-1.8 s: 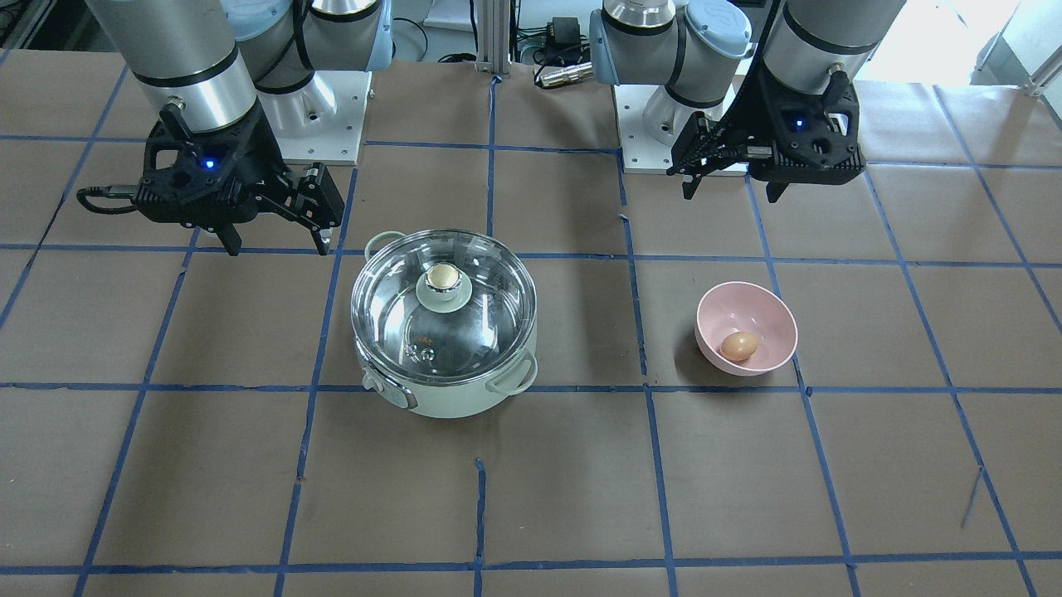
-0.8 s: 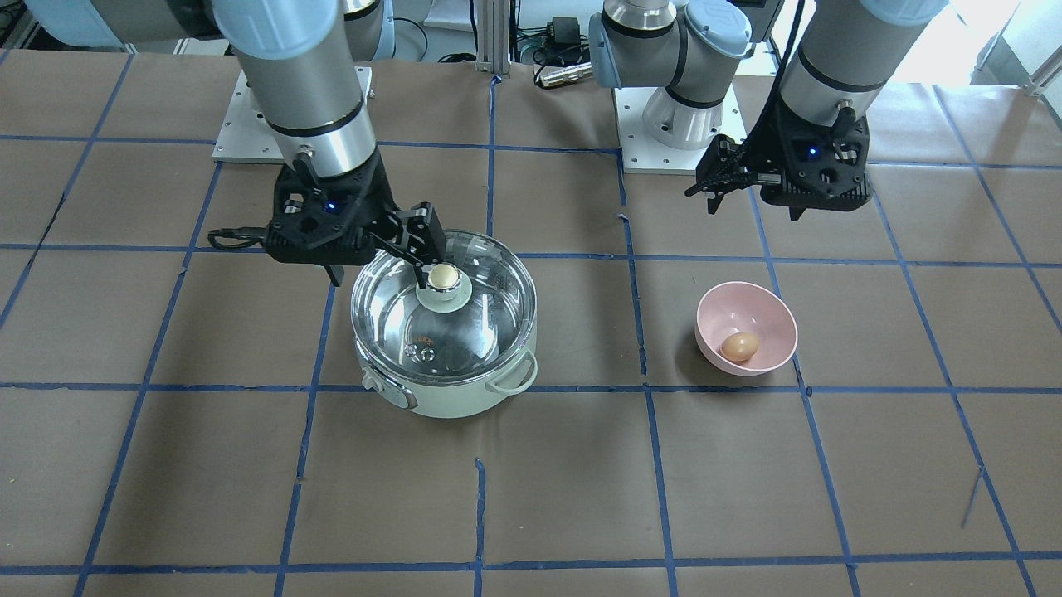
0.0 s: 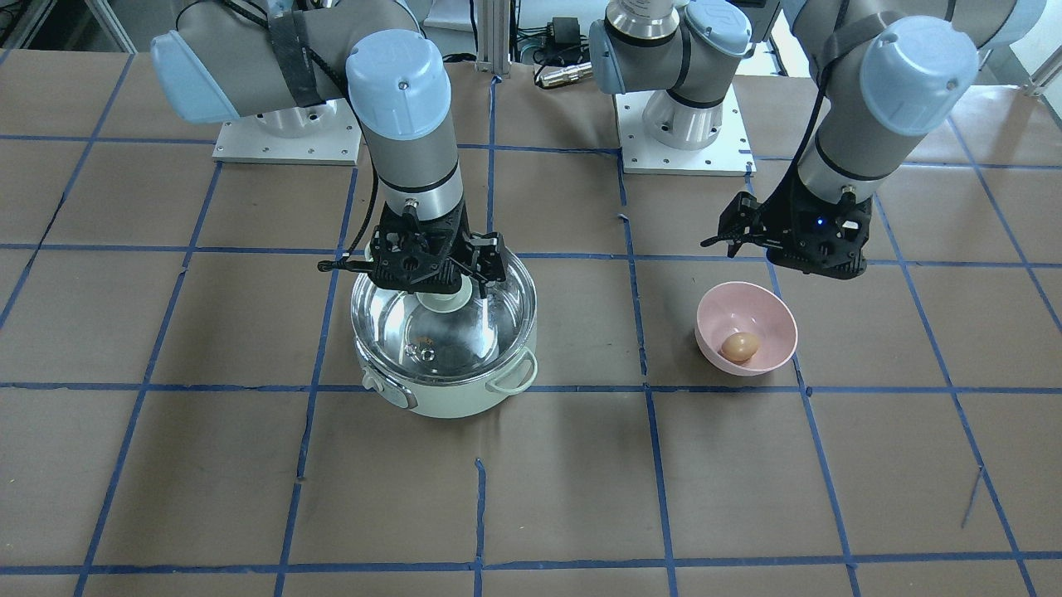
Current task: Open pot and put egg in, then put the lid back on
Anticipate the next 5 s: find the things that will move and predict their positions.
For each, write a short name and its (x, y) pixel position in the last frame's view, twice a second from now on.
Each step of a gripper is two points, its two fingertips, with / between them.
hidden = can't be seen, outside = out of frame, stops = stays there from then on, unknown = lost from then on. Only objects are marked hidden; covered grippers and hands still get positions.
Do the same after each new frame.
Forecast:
glass pot lid: (443, 303) (443, 303) (443, 303) (427, 302) (407, 301) (376, 295) (319, 278) (283, 261) (282, 244) (281, 227) (235, 243)
robot's left gripper: (800, 268)/(732, 253) (782, 300)/(721, 278) (782, 323)/(727, 294) (775, 334)/(725, 300) (766, 346)/(722, 306) (762, 350)/(722, 307) (762, 355)/(724, 311) (760, 357)/(723, 313) (756, 361)/(721, 316) (751, 362)/(720, 320) (741, 354)/(725, 332)
robot's right gripper: (482, 291)/(416, 287) (485, 289)/(422, 285) (479, 290)/(421, 289) (466, 288)/(423, 287) (435, 290)/(398, 288) (387, 268)/(345, 265) (310, 245)/(266, 240) (301, 245)/(257, 240) (297, 245)/(252, 241) (299, 204)/(254, 200) (239, 219)/(195, 211)

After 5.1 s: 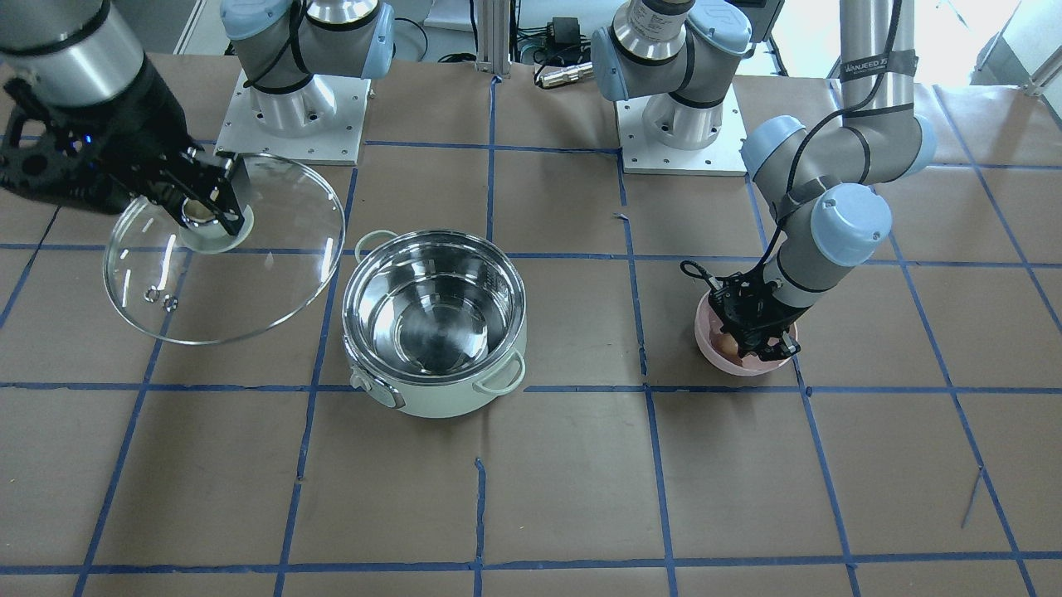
glass pot lid: (224, 247) (224, 265) (218, 238) (211, 205) (189, 210) (178, 196) (169, 182) (160, 178) (159, 178) (165, 181) (171, 184)
brown egg: (730, 343) (729, 342) (732, 334) (737, 325) (657, 328) (574, 322) (500, 319) (465, 329) (445, 340) (436, 352) (437, 361)
robot's left gripper: (741, 354)/(724, 332) (738, 353)/(723, 331) (754, 347)/(737, 324) (748, 337)/(727, 314) (675, 337)/(648, 317) (578, 331)/(547, 316) (508, 324)/(477, 312) (470, 334)/(439, 324) (454, 351)/(423, 342) (447, 358)/(416, 349) (452, 359)/(413, 349)
robot's right gripper: (240, 229)/(198, 222) (235, 259)/(194, 252) (226, 199)/(186, 190) (222, 185)/(182, 175) (200, 191)/(159, 178) (193, 179)/(151, 167) (187, 158)/(145, 146) (182, 154)/(139, 143) (165, 157)/(122, 147) (172, 159)/(129, 150) (182, 161)/(140, 154)

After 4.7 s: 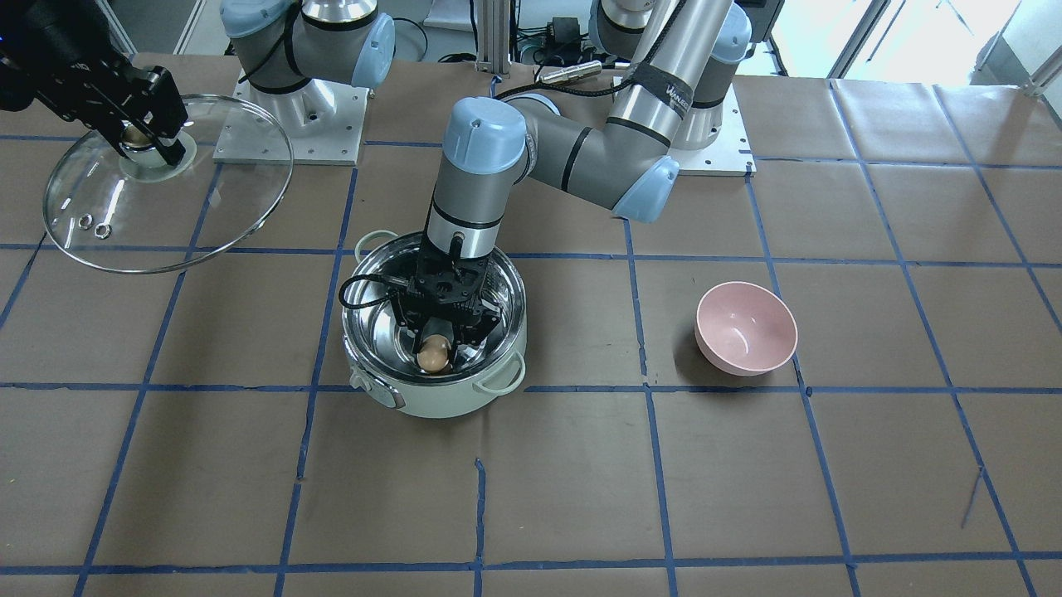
glass pot lid: (168, 182) (173, 185) (183, 190) (266, 228) (349, 265) (388, 277) (419, 285) (427, 289) (432, 294) stops
robot's left gripper: (446, 359)/(415, 351) (463, 355)/(411, 342) (563, 315)/(490, 302) (670, 254)/(597, 244) (735, 214)/(656, 205) (754, 201)/(674, 192) (770, 196)/(689, 189) stops
robot's right gripper: (179, 160)/(137, 152) (181, 161)/(139, 154) (188, 167)/(148, 159) (247, 193)/(210, 184) (365, 248)/(327, 238) (417, 268)/(382, 258) (437, 268)/(403, 258) (442, 273)/(408, 263) (447, 288)/(413, 278) stops

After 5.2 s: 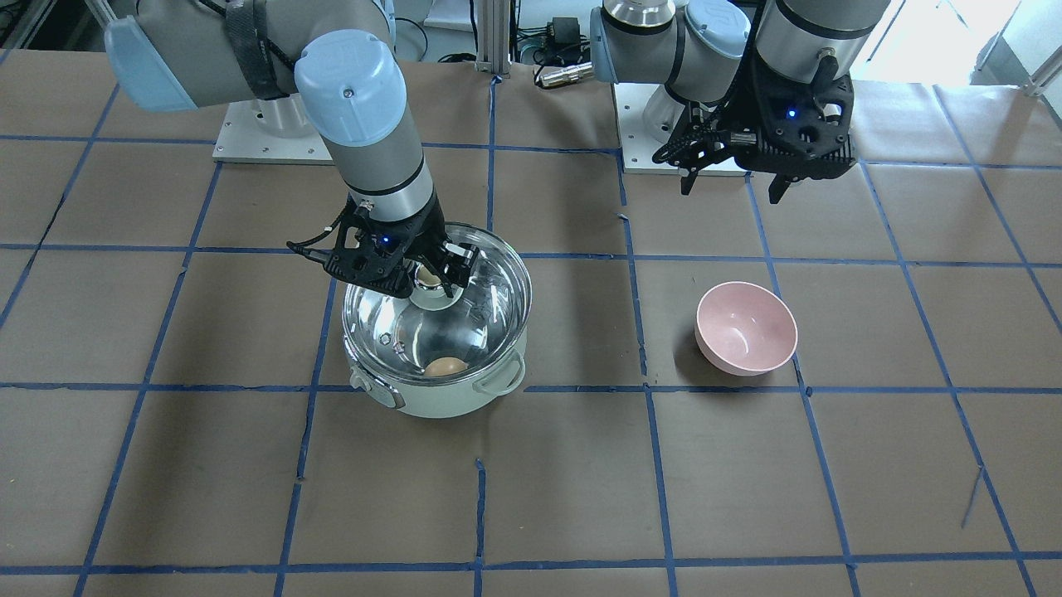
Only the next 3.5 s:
robot's right gripper: (453, 289)/(420, 280) (453, 290)/(419, 280) (450, 291)/(416, 281) (449, 290)/(415, 281) (449, 291)/(413, 280) (451, 294)/(387, 276) (367, 313)/(296, 292) (251, 287)/(168, 275)

